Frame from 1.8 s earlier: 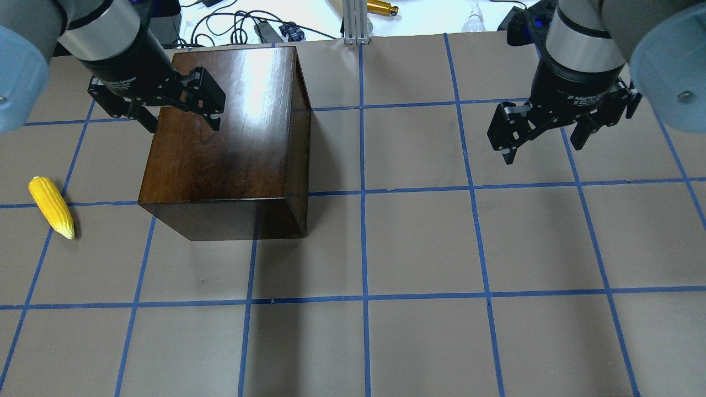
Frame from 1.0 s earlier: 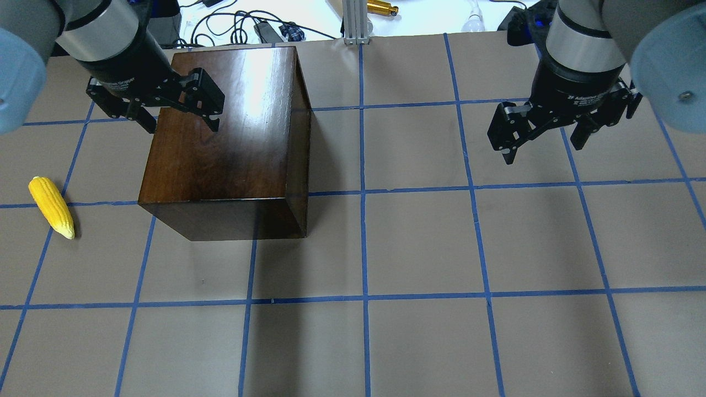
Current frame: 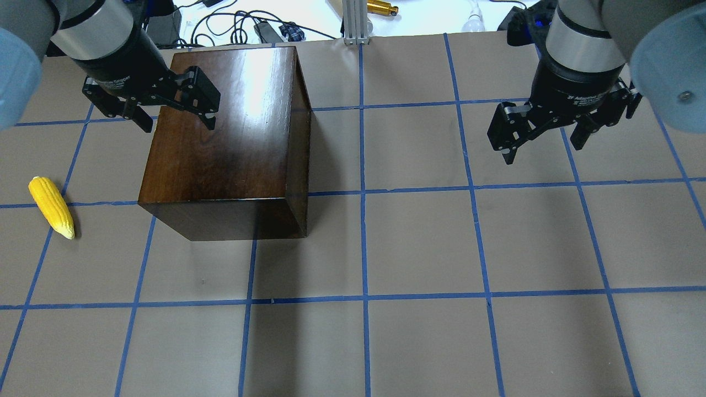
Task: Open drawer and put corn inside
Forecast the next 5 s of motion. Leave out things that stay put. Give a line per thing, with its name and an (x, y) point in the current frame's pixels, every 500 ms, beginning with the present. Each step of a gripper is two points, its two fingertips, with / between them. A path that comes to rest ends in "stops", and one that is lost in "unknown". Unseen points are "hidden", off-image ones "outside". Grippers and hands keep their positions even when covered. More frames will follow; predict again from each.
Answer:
robot's left gripper: (153, 127)/(210, 124) (124, 127)/(180, 123) (48, 137)/(102, 129) (5, 146)/(55, 140) (43, 156)/(84, 152) (78, 162)/(112, 157) (117, 145)/(145, 138) (135, 139)/(162, 132) (139, 143)/(166, 135) (145, 148)/(171, 140) (144, 150)/(170, 142)

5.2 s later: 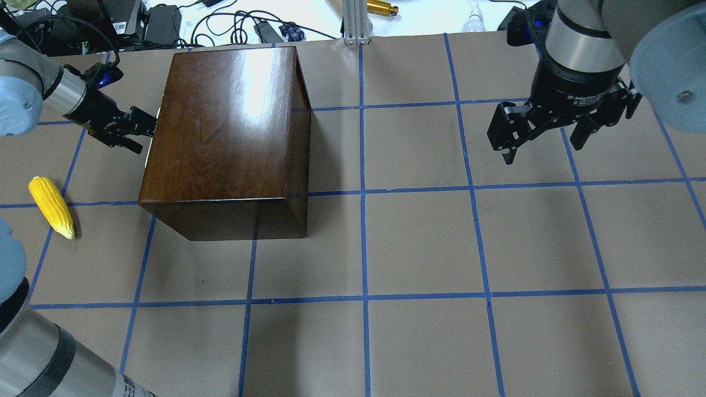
wooden drawer: (199, 135) (183, 138) (171, 140) (161, 142) (152, 143) (146, 144) (140, 145) stops
robot's left gripper: (143, 150)/(169, 142) (131, 153)/(156, 144) (116, 156)/(141, 146) (104, 159)/(129, 149) (93, 163)/(119, 152) (87, 163)/(114, 153) (79, 165)/(106, 154) (75, 165)/(103, 154) (66, 157)/(95, 147) (23, 165)/(59, 157) (4, 186)/(43, 179)

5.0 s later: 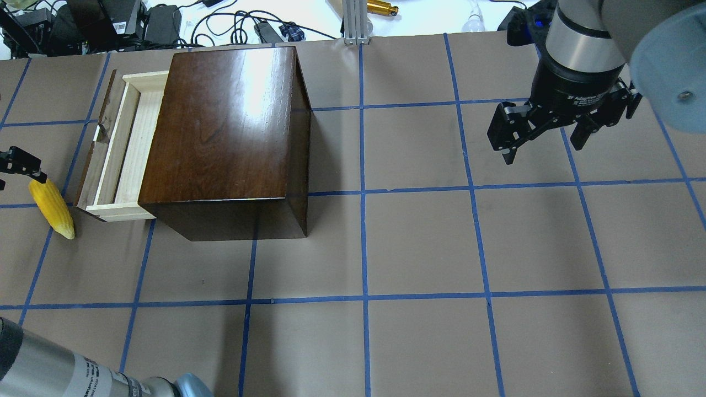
yellow corn cob: (52, 206) (52, 206) (57, 206) (54, 207) (49, 206) (47, 206) (41, 201) (27, 190) (14, 140) (36, 124) (100, 115)
robot's left gripper: (5, 186)/(43, 180) (28, 196)/(64, 192) (45, 206)/(79, 203) (45, 206)/(78, 202) (54, 204)/(69, 202) (55, 203)/(68, 201) (59, 202)/(64, 201) (45, 187)/(47, 186) (41, 147)/(44, 146) (99, 121)/(102, 120) (112, 121)/(121, 119)

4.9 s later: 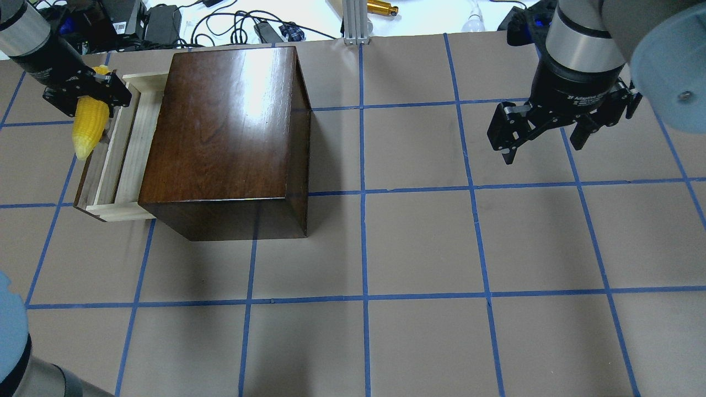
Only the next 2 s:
yellow corn cob: (93, 112) (125, 123) (136, 135) (140, 141) (140, 141)
robot's left gripper: (114, 120)/(118, 119) (96, 121)/(130, 115) (87, 117)/(130, 110) (108, 117)/(159, 108) (149, 119)/(205, 117)

